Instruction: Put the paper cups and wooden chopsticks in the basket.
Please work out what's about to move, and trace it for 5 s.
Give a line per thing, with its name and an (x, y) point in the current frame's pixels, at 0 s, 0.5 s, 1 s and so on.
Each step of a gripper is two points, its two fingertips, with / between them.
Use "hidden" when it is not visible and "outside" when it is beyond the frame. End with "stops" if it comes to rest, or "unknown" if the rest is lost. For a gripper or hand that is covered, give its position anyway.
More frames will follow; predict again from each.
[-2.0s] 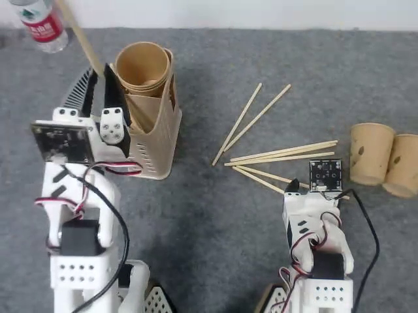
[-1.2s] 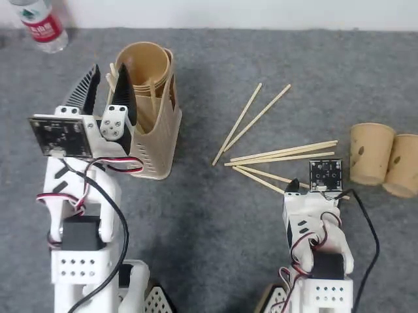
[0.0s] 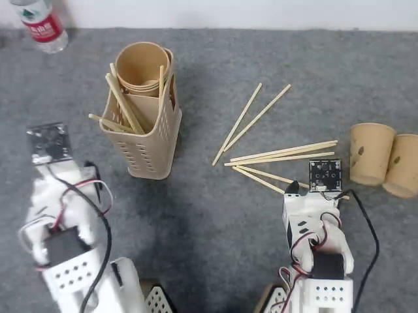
brown paper cup: (370, 153) (370, 153) (370, 153) (370, 153) (371, 154) (373, 155) (376, 151) (379, 118) (319, 44) (187, 25) (145, 37)
brown paper cup: (405, 165) (405, 165) hidden (405, 165) (408, 168) (411, 171) (414, 174) stops
left gripper: (64, 171)/(89, 163) (104, 188)/(125, 184) (109, 192)/(128, 189) (107, 192)/(127, 190) (107, 192)/(126, 189) (106, 191)/(126, 188) (106, 190)/(125, 187) (106, 191)/(126, 187) (108, 191)/(127, 188) stops
right gripper: (295, 181)/(325, 183) (322, 167)/(365, 170) (371, 136)/(409, 143) (377, 122)/(408, 131) (372, 127)/(395, 134) (367, 136)/(382, 140) (367, 137)/(375, 139) (369, 102)/(377, 105) (300, 51)/(310, 49) (171, 35)/(181, 31) (131, 53)/(141, 46)

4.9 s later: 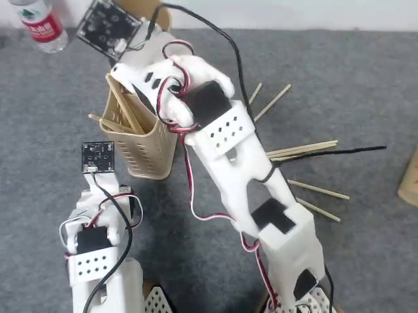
brown paper cup: (145, 33) (143, 57) (141, 67) stops
brown paper cup: (417, 176) (417, 176) (417, 176) (417, 176) (417, 176) (417, 176) (417, 176) (417, 176) (403, 168) (385, 159) (357, 151)
right gripper: (132, 51)/(140, 46) (127, 60)/(144, 46) (143, 67)/(163, 52) (148, 74)/(168, 61) (143, 79)/(162, 66) (164, 58)/(193, 47) (366, 101)/(375, 109) (417, 156)/(417, 171) (410, 159)/(417, 174) (400, 151)/(416, 164) (376, 141)/(398, 152)

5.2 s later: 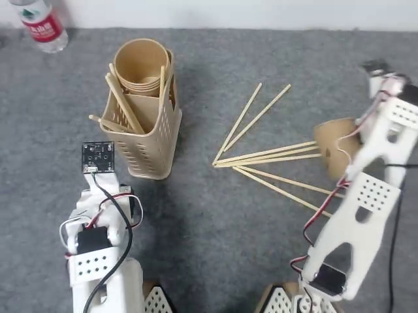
brown paper cup: (340, 148) (307, 160) (308, 162) (308, 162) (308, 162) (297, 171) (289, 167) (269, 104) (155, 36) (133, 33) (130, 38)
wooden chopstick: (269, 160) (266, 161) (266, 161) (266, 161) (266, 161) (266, 170) stops
right gripper: (359, 136)/(381, 146) (314, 141)/(338, 145) (285, 145)/(312, 136) (279, 137)/(305, 132) (290, 139)/(313, 137) (294, 146)/(305, 145) (298, 140)/(307, 139) (282, 82)/(292, 79) (170, 25)/(180, 20) (145, 25)/(155, 20) (142, 29)/(152, 24)

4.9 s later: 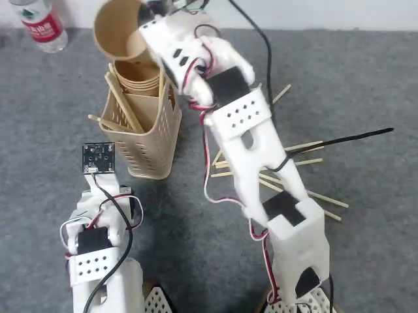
brown paper cup: (141, 66) (140, 68) (140, 68) (134, 68) (133, 72) (138, 69) stops
brown paper cup: (131, 34) (125, 53) (138, 62) (133, 63) (132, 67) (137, 65) stops
wooden chopstick: (160, 106) (160, 106) (160, 106) (151, 111) stops
wooden chopstick: (266, 168) (266, 168) (266, 168) (266, 168) (266, 168) (266, 168) (266, 168) (266, 168) (266, 168) (267, 176) (268, 192)
right gripper: (144, 26)/(153, 21) (135, 40)/(145, 35) (148, 30)/(176, 25) (154, 69)/(180, 55) (140, 70)/(167, 55) (243, 86)/(271, 72) (260, 151)/(273, 129) (268, 168)/(274, 144) (272, 164)/(275, 148) (272, 157)/(274, 148) (272, 152)/(274, 145)

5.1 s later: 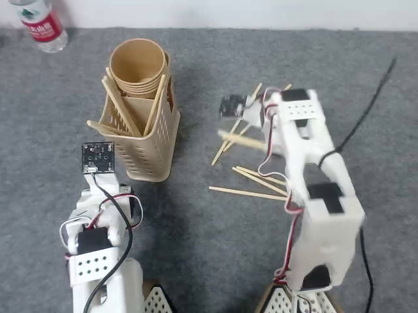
wooden chopstick: (272, 147) (214, 81) (149, 47) (129, 52) (125, 98) (123, 106) (121, 110) stops
wooden chopstick: (275, 150) (217, 84) (147, 50) (127, 53) hidden (138, 115) stops
right gripper: (272, 151)/(274, 145) (214, 85)/(218, 78) (143, 43)/(152, 39) (123, 49)/(133, 45) (99, 64)/(131, 46) (180, 78)/(214, 60) (248, 83)/(277, 70) (259, 103)/(286, 97) (245, 120)/(270, 119) (230, 126)/(253, 126) (220, 131)/(242, 129)

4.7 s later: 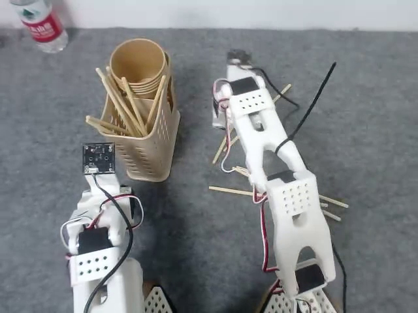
wooden chopstick: (237, 123) (236, 121) (240, 123) (242, 124) (240, 124) (240, 124) (241, 123) (243, 124) (247, 126) (251, 127) (251, 128)
wooden chopstick: (257, 117) (257, 117) (255, 115) (255, 115) (255, 115) (255, 115) (252, 113) (251, 99) (251, 78) (251, 56) (196, 60)
wooden chopstick: (293, 186) (293, 186) (293, 186) (293, 186) (293, 186) (293, 186) (293, 186) (294, 187) (297, 188) (300, 188) (301, 188)
wooden chopstick: (286, 194) (286, 194) (286, 194) (286, 194) (286, 194) (286, 194) (286, 194) (289, 195) (293, 197) (297, 199) (298, 199)
right gripper: (225, 128)/(248, 127) (216, 133)/(238, 131) (236, 127)/(257, 126) (243, 123)/(261, 123) (241, 119)/(260, 119) (234, 121)/(256, 121) (240, 122)/(253, 122) (245, 106)/(253, 107) (247, 82)/(255, 82) (249, 57)/(256, 57) (194, 61)/(202, 58)

